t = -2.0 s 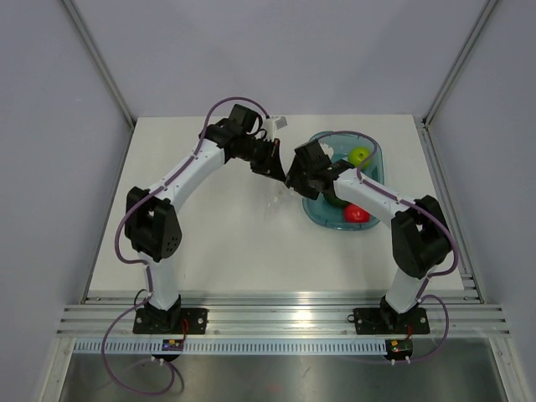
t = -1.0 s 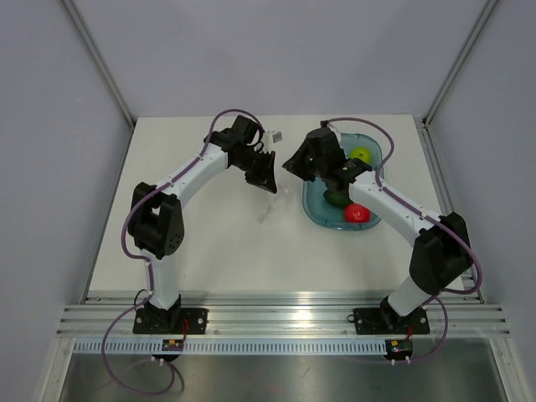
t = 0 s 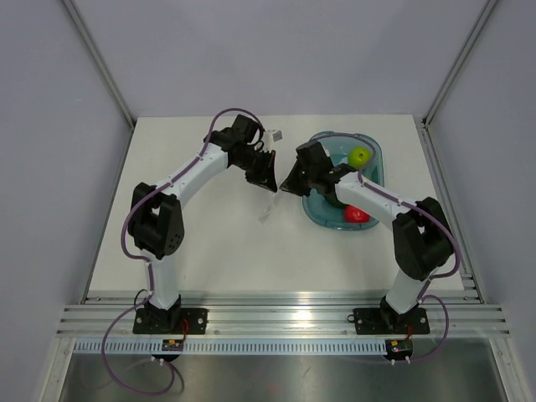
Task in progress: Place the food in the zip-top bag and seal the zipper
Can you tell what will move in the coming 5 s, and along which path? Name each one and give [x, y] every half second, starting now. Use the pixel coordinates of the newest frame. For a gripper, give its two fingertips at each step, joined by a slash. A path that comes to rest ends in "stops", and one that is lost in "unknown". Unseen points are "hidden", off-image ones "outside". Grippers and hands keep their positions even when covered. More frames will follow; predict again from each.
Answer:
clear zip-top bag: [273, 203] [271, 193] [271, 192] [271, 190] [277, 192] [279, 192] [284, 190] [287, 186] stops
robot's left gripper: [276, 190]/[276, 190] [277, 178]/[277, 178] [277, 176]/[277, 176] [278, 173]/[278, 173] [283, 177]/[283, 177] [283, 178]/[283, 178] [288, 182]/[288, 182] [287, 179]/[287, 179] stops
robot's right gripper: [282, 187]/[283, 188] [277, 186]/[284, 190] [279, 176]/[292, 183] [278, 176]/[294, 184] [281, 179]/[296, 186] [285, 173]/[300, 181] [300, 164]/[317, 174] [328, 183]/[348, 189] [327, 199]/[348, 191] [324, 200]/[341, 189] [325, 199]/[339, 191]

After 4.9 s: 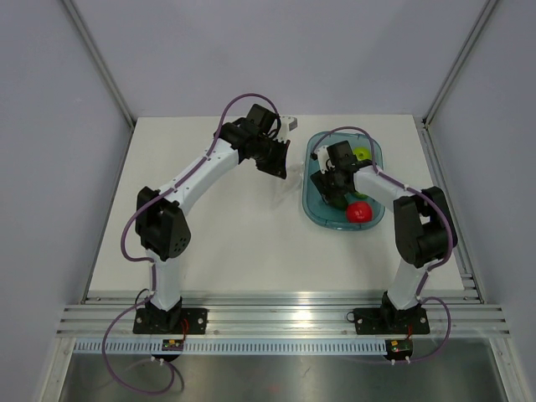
dark green avocado: [336, 199] [337, 191] [316, 165] [300, 157] [298, 161] [298, 166] [295, 170] [291, 177] [290, 181] [290, 183] [284, 185]
robot's right gripper: [325, 200]/[340, 190] [328, 183]/[345, 178] [311, 162]/[327, 160] [292, 155]/[307, 152] [292, 160]/[307, 157] [293, 165]/[307, 163] [289, 170]/[303, 169] [284, 175]/[300, 173] [297, 161]/[315, 159] [301, 164]/[318, 167] [297, 166]/[297, 166]

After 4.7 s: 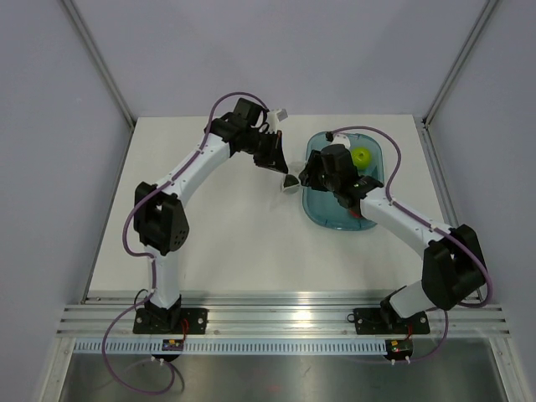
clear zip-top bag: [286, 183] [280, 184] [273, 185] [272, 190] [274, 198] [277, 205] [282, 220] [287, 235] [291, 236] stops
dark green avocado: [291, 183] [281, 186] [272, 190] [270, 195] [271, 202] [273, 208] [276, 220] [278, 230] [282, 230] [284, 229] [287, 228]
robot's left gripper: [288, 171]/[288, 171] [279, 164]/[279, 164] [271, 166]/[271, 166] [268, 177]/[268, 177] [269, 185]/[277, 185] [250, 174]/[265, 174] [239, 186]/[258, 184] [241, 201]/[260, 200] [249, 243]/[267, 240] [263, 242]/[276, 234] [263, 242]/[278, 231]
robot's right gripper: [301, 176]/[312, 178] [288, 143]/[288, 143] [287, 170]/[287, 170] [287, 176]/[287, 176] [288, 186]/[288, 186] [288, 187]/[288, 187] [273, 204]/[286, 208] [300, 182]/[316, 189] [309, 204]/[314, 205] [311, 207]/[317, 208] [310, 207]/[317, 208]

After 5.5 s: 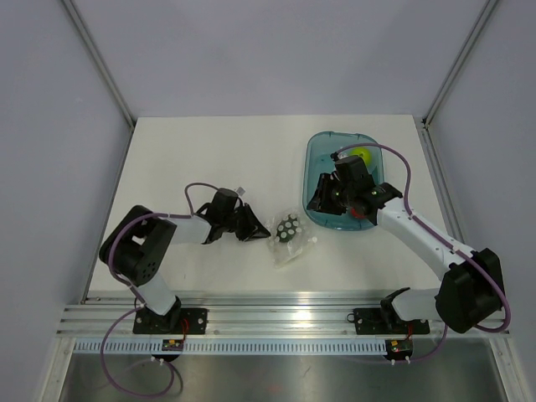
clear zip-top bag: [291, 237] [267, 209] [266, 209] [264, 208] [261, 207] [268, 197] [275, 181] [275, 170] stops
dark green avocado: [288, 228] [268, 205] [270, 206] [270, 206] [269, 205] [269, 198] [271, 183] [270, 172] [267, 176] stops
robot's left gripper: [268, 233]/[269, 233] [250, 201]/[252, 200] [228, 217]/[244, 209] [248, 237]/[258, 229] [261, 226]/[261, 226] [266, 182]/[266, 182] [262, 168]/[262, 168] [260, 154]/[260, 154] stops
robot's right gripper: [308, 207]/[316, 209] [288, 219]/[299, 219] [279, 209]/[291, 211] [282, 204]/[295, 205] [285, 204]/[299, 205] [295, 193]/[309, 186] [309, 186]/[319, 177] [302, 195]/[310, 184] [284, 192]/[292, 181] [282, 186]/[286, 180] [282, 185]/[287, 177]

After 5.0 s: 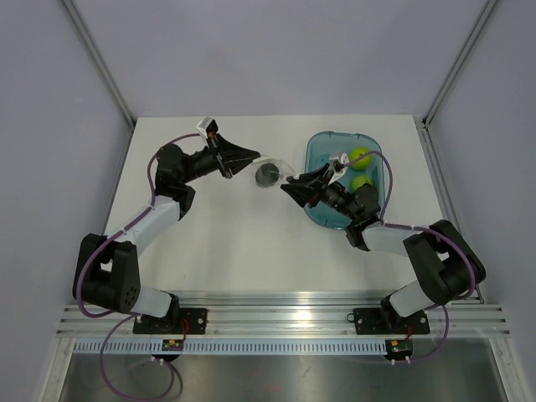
clear zip-top bag: [271, 172] [270, 171] [269, 171] [270, 184] [273, 192] [274, 193] [276, 193] [271, 186] [269, 189] stops
dark green avocado: [267, 175] [267, 176] [275, 180] [275, 195] [276, 204] [276, 204] [276, 202] [272, 193] [269, 196] stops
robot's left gripper: [259, 153]/[259, 153] [258, 152]/[258, 152] [230, 165]/[240, 152] [218, 163]/[238, 178] [256, 156]/[266, 187] [252, 163]/[260, 194] [254, 167]/[259, 188] [250, 179]/[250, 179] stops
robot's right gripper: [282, 185]/[287, 177] [283, 180]/[283, 179] [283, 169]/[284, 167] [283, 186]/[284, 185] [285, 191]/[285, 190] [285, 192]/[286, 191] [285, 192]/[286, 191] [288, 193]/[295, 180] [290, 189]/[295, 177] [286, 196]/[288, 184] [279, 200]/[280, 188]

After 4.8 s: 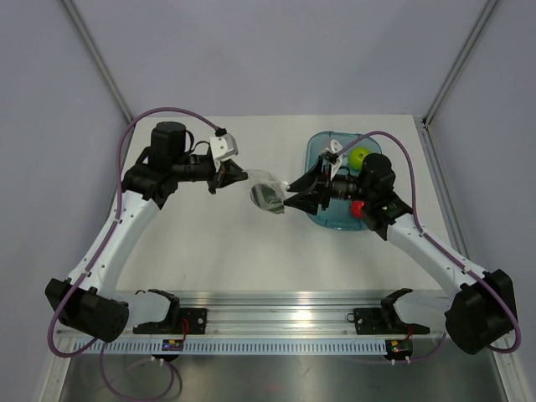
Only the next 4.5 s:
clear zip-top bag: [267, 190] [265, 192] [264, 192] [263, 193] [262, 195] [260, 204] stops
dark green avocado: [267, 198] [264, 199] [265, 201] [267, 202] [268, 204] [269, 211] stops
robot's left gripper: [248, 176]/[248, 176] [248, 175]/[248, 175] [247, 174]/[247, 174] [247, 174]/[247, 174] [237, 149]/[243, 175] [281, 167]/[279, 190] [285, 176]/[283, 195] [288, 187]/[287, 194] [287, 186]/[286, 194] [281, 182]/[280, 192]
robot's right gripper: [284, 201]/[286, 189] [275, 193]/[275, 190] [275, 192]/[276, 188] [275, 188]/[276, 187] [277, 191]/[277, 190] [278, 198]/[278, 196] stops

